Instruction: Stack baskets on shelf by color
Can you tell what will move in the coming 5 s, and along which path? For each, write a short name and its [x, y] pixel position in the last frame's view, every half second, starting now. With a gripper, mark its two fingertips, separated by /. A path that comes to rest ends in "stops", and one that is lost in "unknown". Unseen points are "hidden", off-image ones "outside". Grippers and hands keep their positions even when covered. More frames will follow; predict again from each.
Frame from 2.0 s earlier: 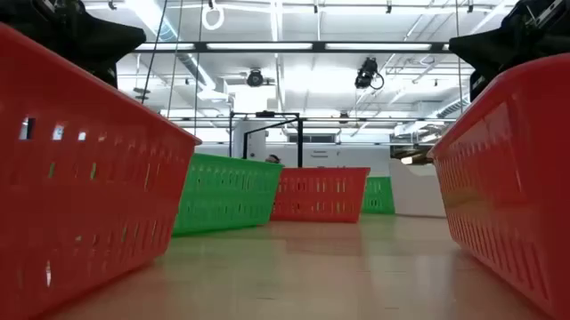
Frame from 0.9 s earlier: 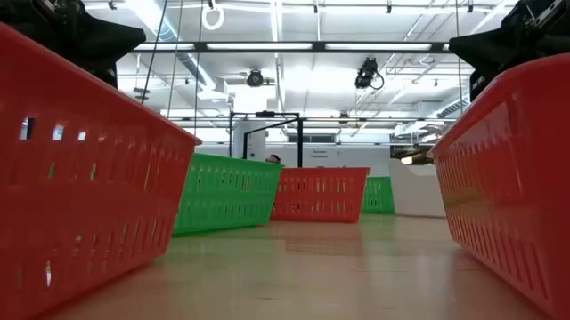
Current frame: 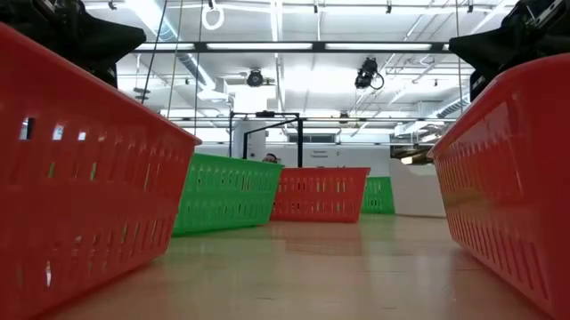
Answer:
robot's left gripper: [146, 37]/[144, 33] [146, 36]/[144, 32] outside outside outside outside outside outside outside outside outside
robot's right gripper: [447, 46]/[446, 47] [447, 46]/[446, 47] [447, 46]/[446, 47] [444, 44]/[443, 45] [453, 1]/[452, 3] outside outside outside [345, 78]/[370, 107] [341, 151]/[380, 169] [347, 173]/[374, 182]

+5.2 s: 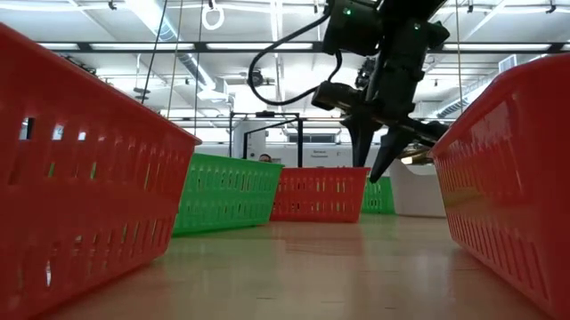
red plastic basket: [318, 194] [287, 176] [237, 104] [235, 129] [235, 150] [240, 157] [242, 167] stops
green plastic basket: [178, 193] [154, 192] [151, 192] stops
robot's right gripper: [355, 178]/[369, 183] [324, 164]/[325, 165] [293, 98]/[294, 99] [281, 118]/[281, 119] [267, 141]/[267, 143] [269, 142]/[271, 147] [255, 127]/[260, 136] [233, 19]/[236, 36] [259, 52]/[264, 69] [232, 73]/[246, 108] [190, 77]/[216, 120]

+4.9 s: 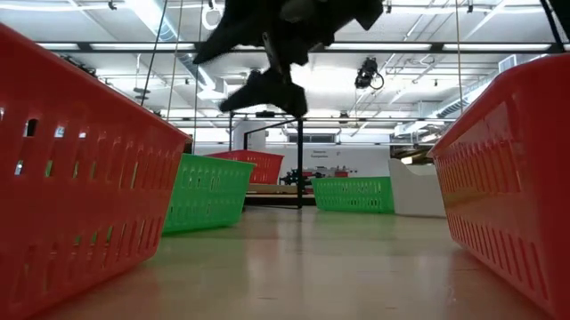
green plastic basket: [151, 192] [135, 184] [138, 193] [139, 193] [140, 193] [140, 193] [168, 186] [196, 179] [186, 111] [199, 99] [193, 121]
robot's right gripper: [198, 64]/[221, 109] [195, 160]/[227, 184] [191, 151]/[219, 170] [206, 168]/[226, 180] [185, 158]/[203, 171] [192, 165]/[208, 176] [231, 197]/[232, 197] [242, 198]/[243, 198] [238, 132]/[239, 133] [227, 119]/[228, 119] [224, 114]/[225, 115]

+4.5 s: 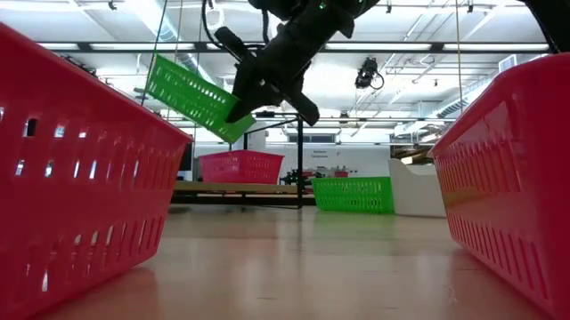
green plastic basket: [199, 99] [193, 121] [187, 144] [183, 162] stops
robot's left gripper: outside outside outside outside outside [146, 25]/[153, 8] [141, 86]/[163, 82] [144, 112]/[167, 114] [150, 127]/[160, 128] [170, 136]/[173, 137] [138, 155]/[140, 157]
robot's right gripper: [227, 119]/[228, 119] [224, 114]/[225, 115] [218, 106]/[227, 118] [189, 100]/[198, 117] [180, 26]/[182, 46] outside outside outside outside outside outside

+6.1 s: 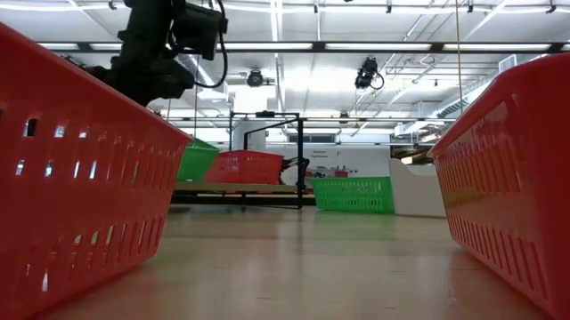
green plastic basket: [175, 149] [175, 144] [177, 149] [183, 156] [189, 162] stops
robot's left gripper: [124, 132]/[126, 132] [146, 128]/[149, 129] [148, 129]/[151, 129] [154, 137]/[162, 137] [153, 137]/[167, 137] [125, 134]/[139, 137] [128, 137]/[141, 139] [187, 140]/[199, 137] [232, 72]/[239, 65] [95, 2]/outside outside

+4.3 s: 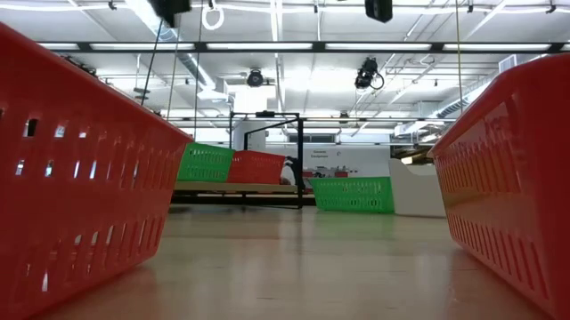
white plastic bin: hidden hidden hidden hidden hidden hidden [37, 9] [95, 14] [132, 30] [123, 55] [117, 92]
robot's left gripper: [168, 29]/[162, 18] outside outside outside outside outside outside outside outside [114, 55]/[114, 55] [100, 102]/[101, 102]

